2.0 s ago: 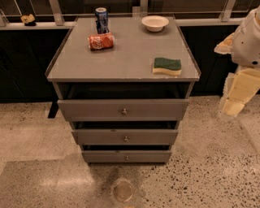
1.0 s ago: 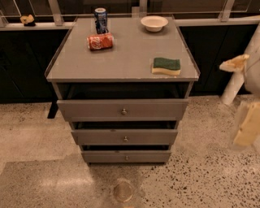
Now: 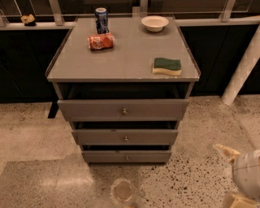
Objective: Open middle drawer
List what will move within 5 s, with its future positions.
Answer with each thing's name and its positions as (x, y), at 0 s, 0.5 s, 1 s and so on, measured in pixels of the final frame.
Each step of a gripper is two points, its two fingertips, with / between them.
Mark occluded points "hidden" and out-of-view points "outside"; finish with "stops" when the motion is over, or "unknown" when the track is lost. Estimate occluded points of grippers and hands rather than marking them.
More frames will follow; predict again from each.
robot gripper: (214, 146)/(221, 206) (205, 165)/(204, 206) (199, 167)/(195, 206) (195, 160)/(189, 202) (191, 153)/(183, 198) (191, 151)/(182, 196) (192, 148)/(182, 191) (192, 143)/(181, 182) (191, 137)/(181, 169) (183, 129)/(176, 158) (176, 122)/(171, 150)

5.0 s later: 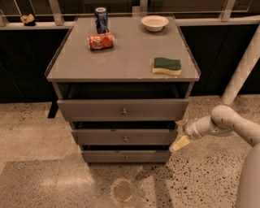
robot gripper: (176, 122)/(171, 150) (169, 123)/(162, 151) (168, 125)/(162, 155) (165, 133)/(159, 164) (164, 133)/(156, 164) (164, 133)/(155, 164) (163, 132)/(154, 164) (156, 127)/(147, 161) (154, 128)/(145, 164) (156, 129)/(147, 163) (159, 129)/(149, 162)

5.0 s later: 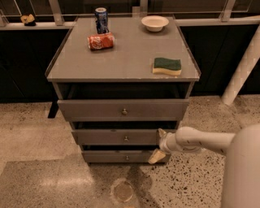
robot gripper: (159, 129)/(149, 162) (166, 124)/(154, 156) (163, 124)/(152, 154) (161, 124)/(151, 152) (160, 124)/(150, 150) (159, 125)/(152, 144) (159, 126)/(154, 138) (159, 127)/(154, 138) (159, 128)/(154, 139) (158, 129)/(154, 140) (158, 131)/(154, 142)

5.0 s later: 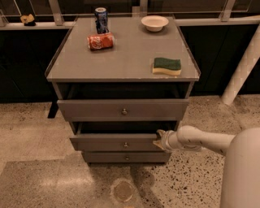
gray drawer with metal knob: (125, 134) (125, 134) (125, 134) (125, 135) (125, 136) (125, 136) (124, 137) (124, 138) (124, 138) (124, 139) (124, 141)
robot gripper: (158, 131)/(154, 142) (158, 131)/(154, 143) (158, 132)/(154, 144) (158, 134)/(154, 145) (158, 134)/(154, 146) (158, 135)/(154, 147) (158, 136)/(154, 149) (159, 138)/(154, 150) (158, 138)/(154, 150) (158, 139)/(154, 151) (158, 143)/(154, 155)

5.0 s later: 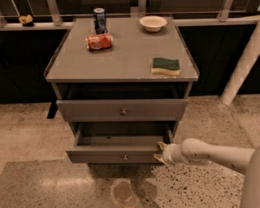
gray drawer with metal knob: (124, 141) (124, 141) (123, 143) (124, 144) (124, 145) (124, 146) (124, 146) (123, 147) stops
robot gripper: (158, 143)/(154, 155) (158, 144)/(155, 157) (158, 147)/(155, 159) (159, 148)/(155, 160) (159, 150)/(156, 162) (160, 151)/(156, 165) (160, 153)/(156, 166) (159, 154)/(156, 167) (160, 156)/(157, 169) stops

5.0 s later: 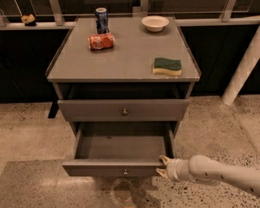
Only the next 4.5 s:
robot gripper: (160, 156)/(157, 169) (160, 157)/(157, 170) (160, 157)/(157, 170) (160, 157)/(157, 170) (160, 158)/(157, 171) (161, 159)/(157, 172) (161, 160)/(158, 173) (161, 162)/(158, 175) (161, 163)/(158, 177) (161, 164)/(158, 178)

